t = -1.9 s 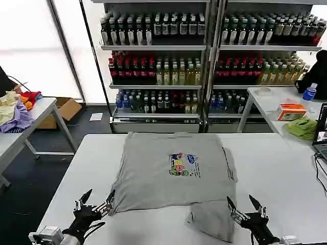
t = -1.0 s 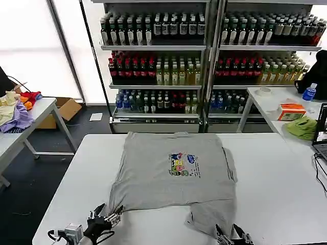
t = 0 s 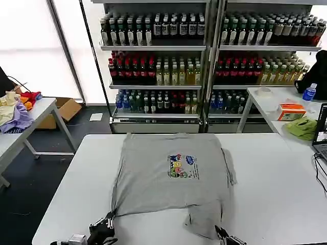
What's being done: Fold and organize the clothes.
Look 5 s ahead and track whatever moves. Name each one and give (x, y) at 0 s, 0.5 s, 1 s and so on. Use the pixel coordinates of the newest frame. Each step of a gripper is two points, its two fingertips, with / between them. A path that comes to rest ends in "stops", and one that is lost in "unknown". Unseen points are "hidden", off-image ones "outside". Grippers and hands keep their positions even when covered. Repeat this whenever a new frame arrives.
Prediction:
gray printed shirt: (174, 177) (174, 174) (174, 171) (174, 167) (173, 165) (173, 165) (173, 165) (173, 166) (172, 171) (172, 176) (170, 183)
robot's left gripper: (116, 213)/(116, 213) (109, 218)/(110, 218) (114, 196)/(115, 196) (118, 173)/(119, 173) (111, 168)/(126, 168) (107, 180)/(123, 180) (119, 183)/(122, 183) (120, 183)/(120, 183) (118, 183)/(118, 183) (112, 193)/(113, 193) (90, 218)/(109, 218)
robot's right gripper: (216, 228)/(216, 228) (223, 224)/(223, 224) (232, 182)/(232, 182) (230, 162)/(230, 162) (213, 162)/(230, 160) (221, 179)/(239, 178) (224, 187)/(224, 187) (222, 189)/(222, 189) (221, 190)/(221, 190) (226, 203)/(226, 203) (217, 218)/(237, 215)

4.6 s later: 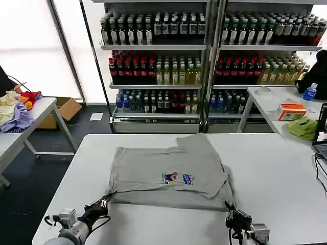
gray printed shirt: (172, 177) (169, 184) (167, 191) (166, 193) (166, 193) (166, 193) (165, 193) (164, 193) (163, 191) (163, 195) (164, 201)
robot's left gripper: (110, 196)/(111, 196) (87, 219)/(106, 219) (75, 203)/(95, 204) (98, 174)/(114, 177) (107, 161)/(121, 164) (113, 163)/(115, 163) (113, 169)/(113, 169) (113, 165)/(113, 165) (112, 156)/(112, 156) (106, 157)/(106, 157) (93, 175)/(109, 180)
robot's right gripper: (227, 207)/(227, 207) (217, 218)/(237, 214) (220, 193)/(240, 189) (206, 157)/(221, 152) (198, 145)/(212, 141) (197, 145)/(197, 145) (195, 146)/(195, 146) (196, 144)/(196, 144) (197, 141)/(197, 141) (204, 152)/(204, 152) (203, 177)/(213, 177)

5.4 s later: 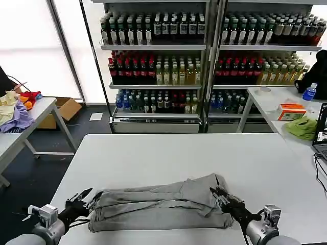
gray printed shirt: (165, 206) (165, 206) (165, 206) (164, 206) (163, 206) (135, 202) (106, 197) (122, 198) (130, 201) stops
robot's left gripper: (89, 189)/(106, 195) (87, 192)/(107, 194) (94, 205)/(113, 202) (110, 208)/(110, 208) (108, 202)/(108, 202) (75, 185)/(75, 185) (52, 169)/(52, 169) (99, 168)/(99, 168) (133, 189)/(148, 188) (143, 191)/(159, 192) (122, 178)/(139, 178)
robot's right gripper: (208, 186)/(225, 185) (224, 178)/(242, 176) (227, 181)/(245, 179) (228, 180)/(247, 179) (226, 182)/(245, 181) (224, 180)/(243, 179) (224, 181)/(242, 179) (227, 183)/(246, 182) (231, 183)/(250, 182) stops

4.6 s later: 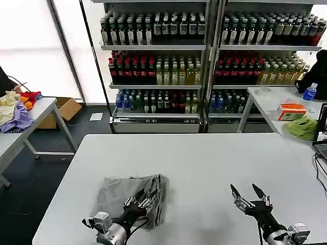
gray printed shirt: (131, 202) (131, 201) (131, 201) (131, 201) (124, 198) (110, 193) (86, 184) (92, 184) (128, 189) (151, 188) (160, 189)
robot's left gripper: (143, 190)/(160, 191) (114, 179)/(131, 179) (96, 189)/(114, 188) (107, 194)/(108, 194) (107, 191)/(107, 191) (76, 176)/(76, 176) (52, 158)/(53, 158) (97, 170)/(97, 169) (157, 181)/(158, 181) (171, 169)/(187, 165) (144, 159)/(158, 153)
robot's right gripper: (231, 182)/(250, 181) (230, 183)/(248, 182) (229, 183)/(248, 182) (228, 182)/(246, 182) (226, 182)/(245, 181) (227, 179)/(245, 178) (230, 180)/(248, 179) (238, 178)/(257, 178) (235, 182)/(254, 182) (210, 187)/(228, 186) (187, 186)/(204, 185)

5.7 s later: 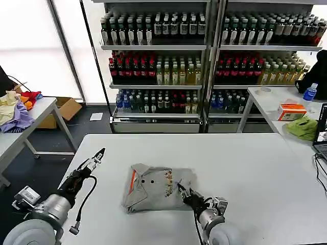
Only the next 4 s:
gray printed shirt: (160, 189) (182, 189) (190, 189) (191, 189) (191, 190) stops
robot's left gripper: (92, 158)/(104, 149) (83, 161)/(95, 151) (83, 161)/(95, 151) (81, 163)/(93, 153) (78, 168)/(90, 157) (79, 165)/(90, 155) (79, 165)/(92, 156) (73, 165)/(91, 160) (75, 160)/(94, 159)
robot's right gripper: (180, 185)/(180, 185) (199, 182)/(202, 182) (217, 178)/(234, 177) (196, 163)/(213, 160) (182, 174)/(198, 170) (186, 176)/(203, 172) (218, 152)/(237, 150) (250, 163)/(270, 162) (260, 167)/(281, 166)

